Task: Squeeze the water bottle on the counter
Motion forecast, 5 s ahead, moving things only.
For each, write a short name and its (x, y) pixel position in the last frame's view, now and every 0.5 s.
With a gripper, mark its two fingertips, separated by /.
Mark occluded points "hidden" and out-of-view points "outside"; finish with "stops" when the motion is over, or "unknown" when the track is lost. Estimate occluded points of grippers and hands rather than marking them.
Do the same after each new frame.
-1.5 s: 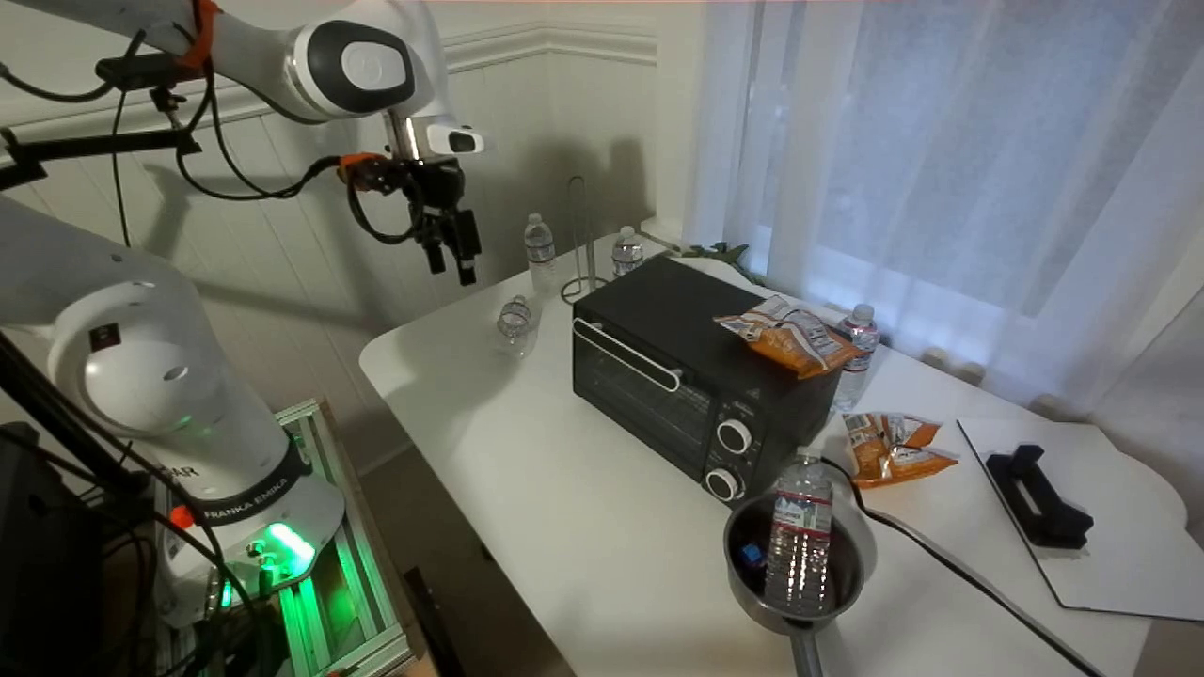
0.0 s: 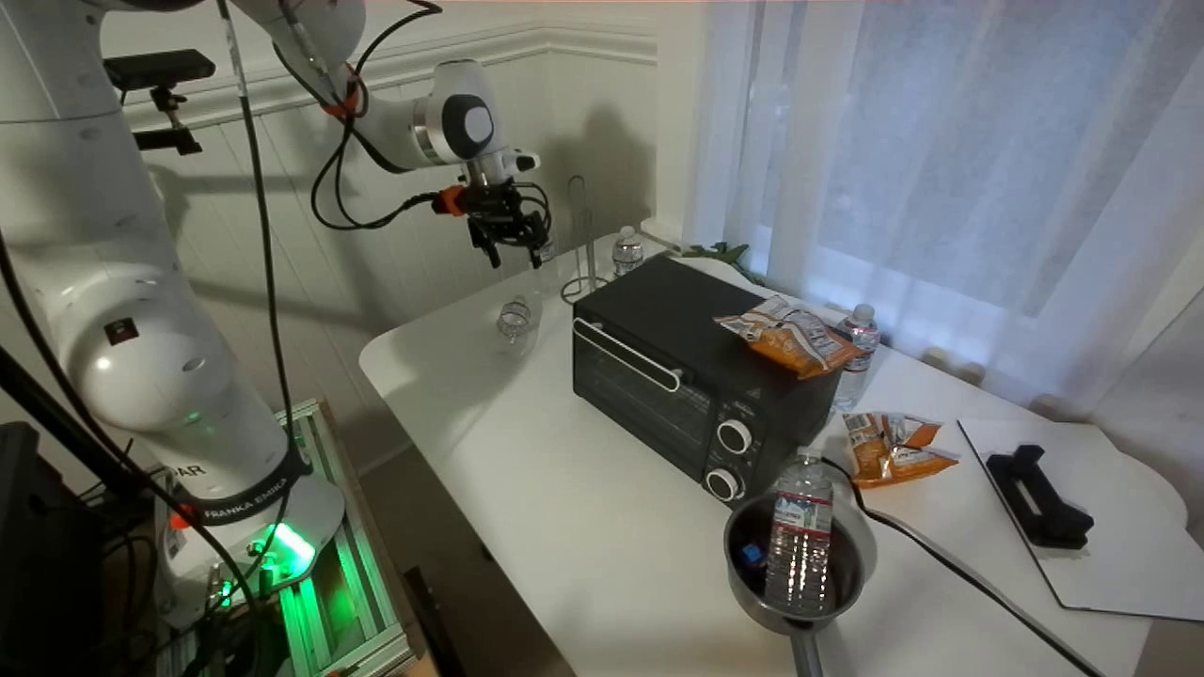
gripper: (538, 266)/(500, 267) (535, 282)/(495, 283) (534, 295)/(495, 295) (536, 300)/(497, 301) (537, 308)/(499, 309) (538, 314)/(505, 314) (529, 314)/(515, 314) (518, 309)/(516, 309) stops

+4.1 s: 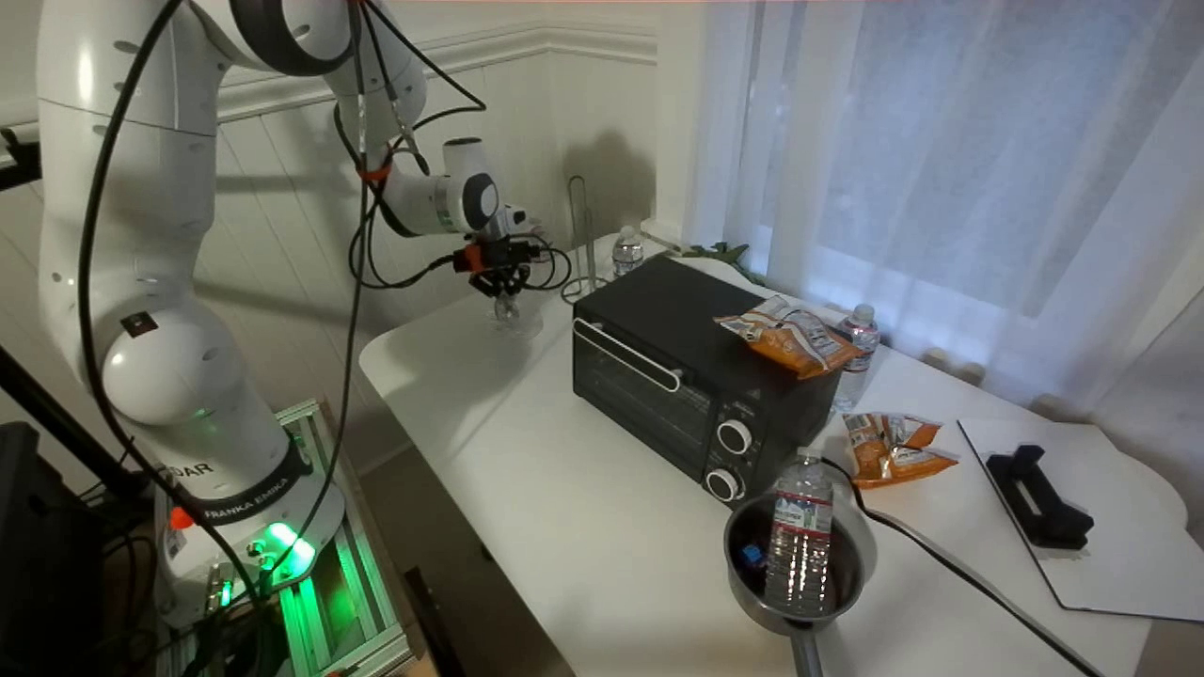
clear plastic water bottle: (508, 305) (518, 307) (530, 314) (541, 322) (523, 335) (506, 335) (507, 326) stops
gripper: (510, 309)/(509, 309) (514, 309)/(513, 310) (522, 311)/(521, 312) (540, 316)/(537, 318) (535, 325)/(513, 339) (526, 313)/(489, 336) (532, 297)/(496, 322) stops

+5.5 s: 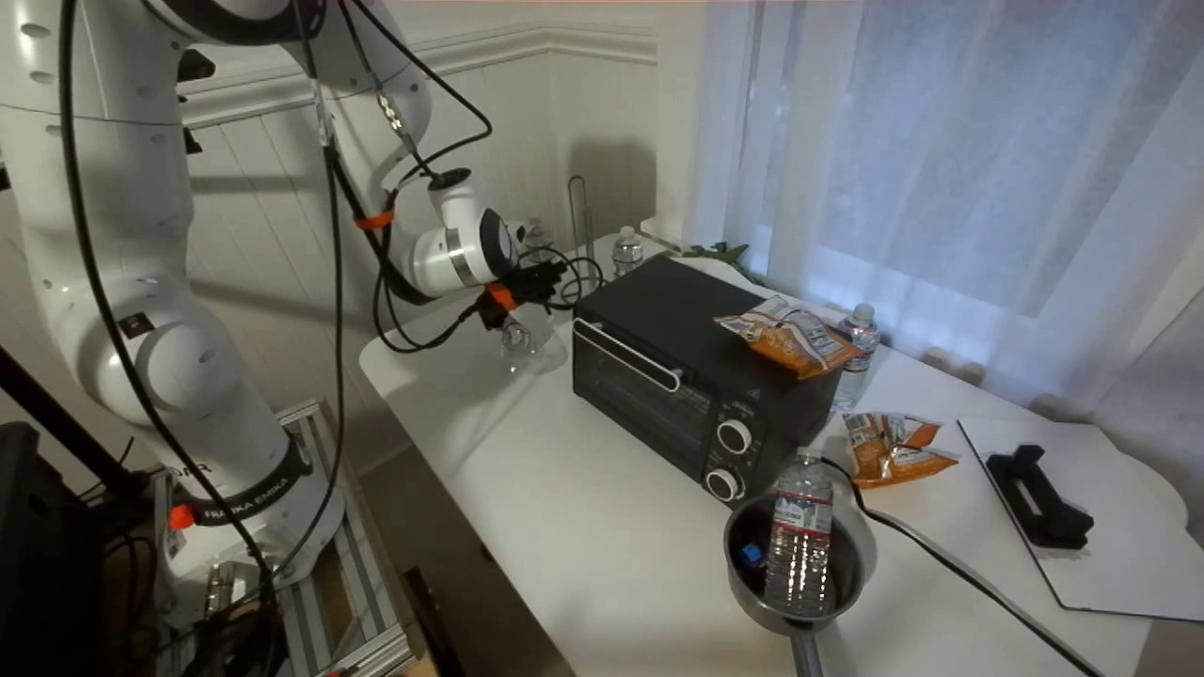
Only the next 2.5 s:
clear plastic water bottle: (519, 335) (532, 338) (547, 336) (571, 335) stops
gripper: (546, 313)/(509, 333) (558, 323)/(522, 343) (562, 322)/(527, 342) (555, 310)/(520, 332) (535, 305)/(497, 326) (527, 293)/(485, 310)

